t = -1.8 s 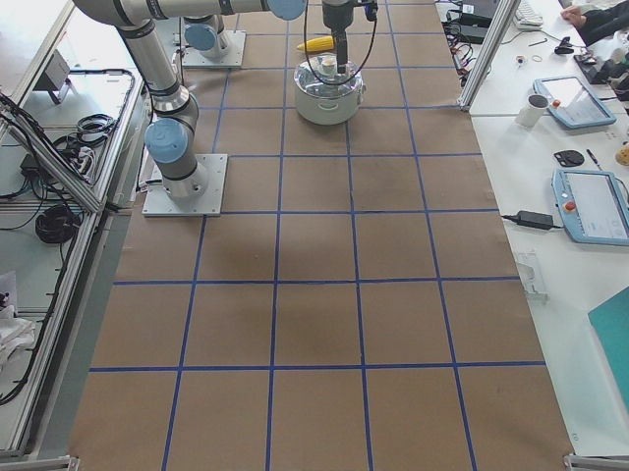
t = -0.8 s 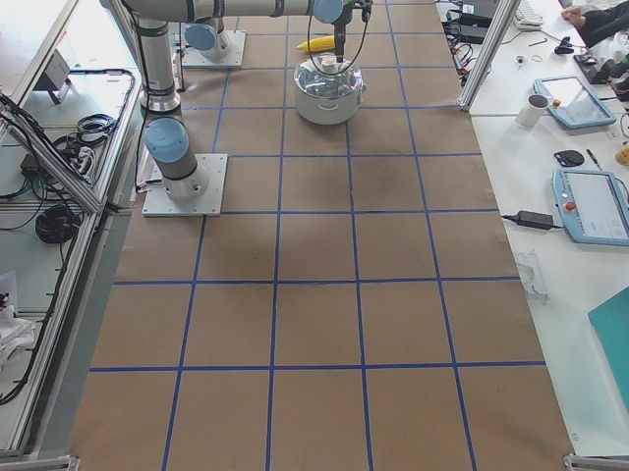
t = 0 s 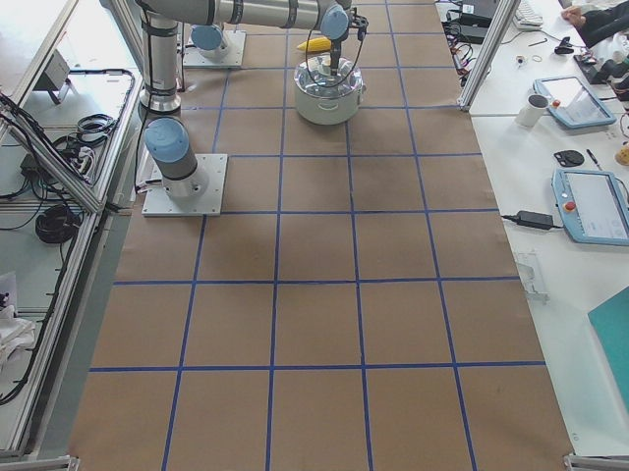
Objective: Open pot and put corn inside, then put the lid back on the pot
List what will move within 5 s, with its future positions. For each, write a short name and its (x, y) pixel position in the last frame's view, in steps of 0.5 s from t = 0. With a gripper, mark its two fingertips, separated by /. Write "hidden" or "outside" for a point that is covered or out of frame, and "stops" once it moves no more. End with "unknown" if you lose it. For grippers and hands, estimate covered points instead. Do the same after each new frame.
robot's left gripper: outside outside outside/(321, 4) (318, 3)/(322, 15) (321, 16)/(325, 28) (323, 27)/(327, 39) (321, 33)/(324, 44) (320, 33)/(323, 44) (321, 33)/(325, 44) (321, 37)/(324, 45) (322, 42)/(323, 47)
robot's right gripper: (336, 60)/(334, 76) (331, 61)/(330, 76) (330, 62)/(328, 75) (329, 66)/(328, 74) (331, 53)/(330, 62) (335, 46)/(334, 56) (336, 62)/(335, 72) (329, 69)/(329, 79) stops

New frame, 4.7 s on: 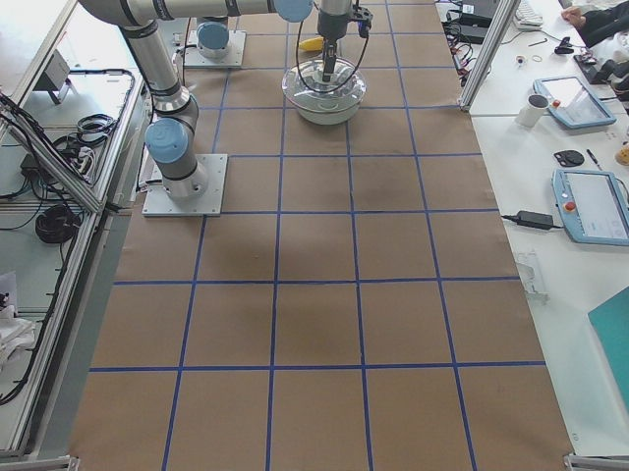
yellow corn cob: (316, 44) (313, 41) (313, 39) (317, 40) (320, 40) (326, 50) (333, 60) (332, 66) (331, 72) (330, 79) (328, 89)
robot's left gripper: (322, 39)/(324, 47) (319, 41)/(321, 45) (318, 31)/(319, 35) (330, 19)/(330, 24) (327, 36)/(327, 40) (333, 51)/(333, 55) (337, 60)/(337, 64) (338, 66)/(338, 70) (335, 70)/(335, 75) (341, 72)/(343, 83) (343, 63)/(345, 76)

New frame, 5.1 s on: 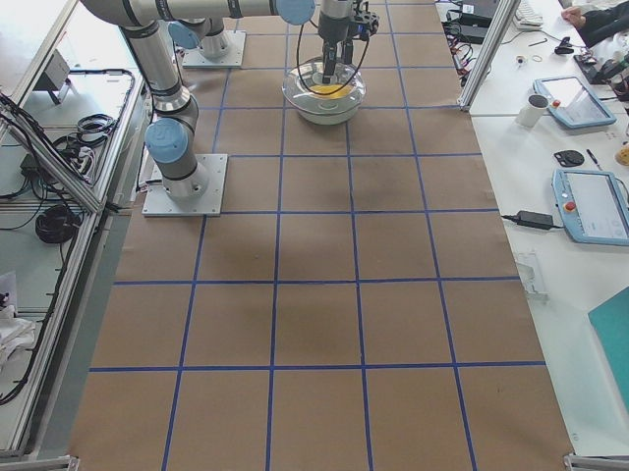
glass pot lid: (323, 84) (327, 80) (330, 75) (333, 71) (331, 72) stops
robot's left gripper: (343, 61)/(345, 74) (345, 35)/(345, 47) outside/(338, 10) outside/(336, 3) outside stops
robot's right gripper: (326, 74)/(326, 84) (332, 71)/(332, 81) (332, 58)/(332, 67) (334, 62)/(334, 70) (333, 63)/(333, 71) (332, 63)/(331, 71) (331, 63)/(331, 72) (330, 64)/(330, 73) (329, 65)/(329, 73) (330, 64)/(329, 73) (332, 59)/(332, 72)

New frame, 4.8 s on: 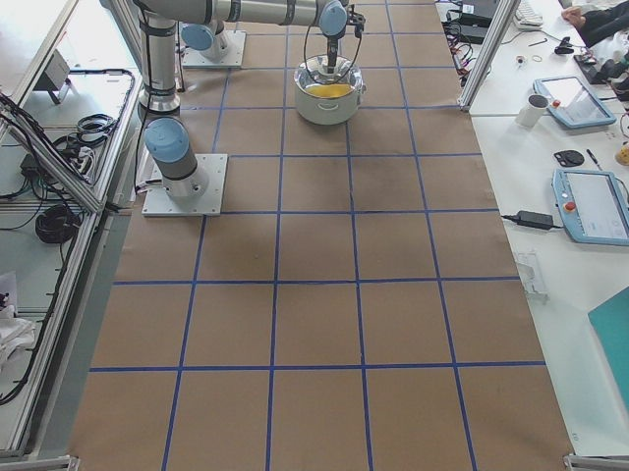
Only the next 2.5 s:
robot's right gripper: (330, 62)/(330, 73) (336, 49)/(337, 64) (334, 44)/(335, 61) (342, 62)/(344, 82) (340, 68)/(342, 88) (339, 68)/(341, 88)

